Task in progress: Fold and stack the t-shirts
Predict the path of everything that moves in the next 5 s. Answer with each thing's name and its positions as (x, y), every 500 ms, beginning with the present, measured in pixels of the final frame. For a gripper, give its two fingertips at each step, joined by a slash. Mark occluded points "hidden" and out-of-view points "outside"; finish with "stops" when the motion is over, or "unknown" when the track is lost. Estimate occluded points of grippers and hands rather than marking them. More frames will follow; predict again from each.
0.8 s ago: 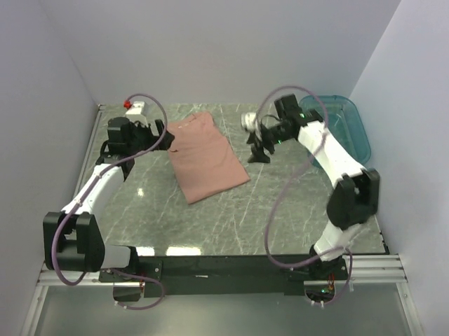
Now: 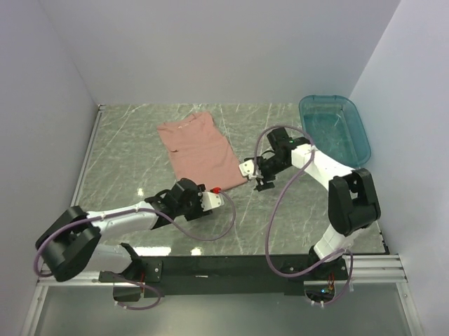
pink t-shirt: (203, 157) (203, 157) (203, 157) (213, 176) (223, 193) (222, 183) (221, 174) (220, 167) (218, 163) stops
robot's left gripper: (197, 196)/(201, 209) (194, 190)/(198, 200) (195, 191)/(197, 198) (203, 202)/(203, 202) (221, 249)/(221, 249) (201, 188)/(201, 188) (193, 161)/(193, 161) (194, 155)/(194, 155) (189, 146)/(191, 148) (160, 132)/(183, 134) (183, 177)/(196, 166)
robot's right gripper: (254, 189)/(247, 173) (246, 190)/(238, 176) (244, 181)/(240, 173) (247, 180)/(247, 180) (275, 225)/(275, 225) (247, 170)/(247, 170) (234, 147)/(234, 147) (235, 142)/(235, 142) (233, 133)/(235, 131) (239, 133)/(248, 126) (252, 163)/(259, 155)

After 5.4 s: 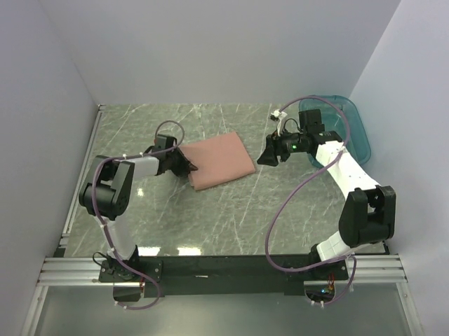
pink t-shirt: (217, 161) (143, 142) (135, 139) (130, 138) stops
robot's left gripper: (195, 169)/(195, 169) (122, 149)/(122, 149) (98, 152)/(109, 146) (93, 152)/(115, 139) (139, 160)/(162, 161) (131, 160)/(156, 159) stops
robot's right gripper: (257, 161)/(264, 155) (257, 162)/(263, 155) (257, 163)/(263, 156) (272, 163)/(283, 153) (308, 145)/(334, 145) (325, 155)/(349, 163) (325, 155)/(349, 163) (328, 155)/(351, 164) stops

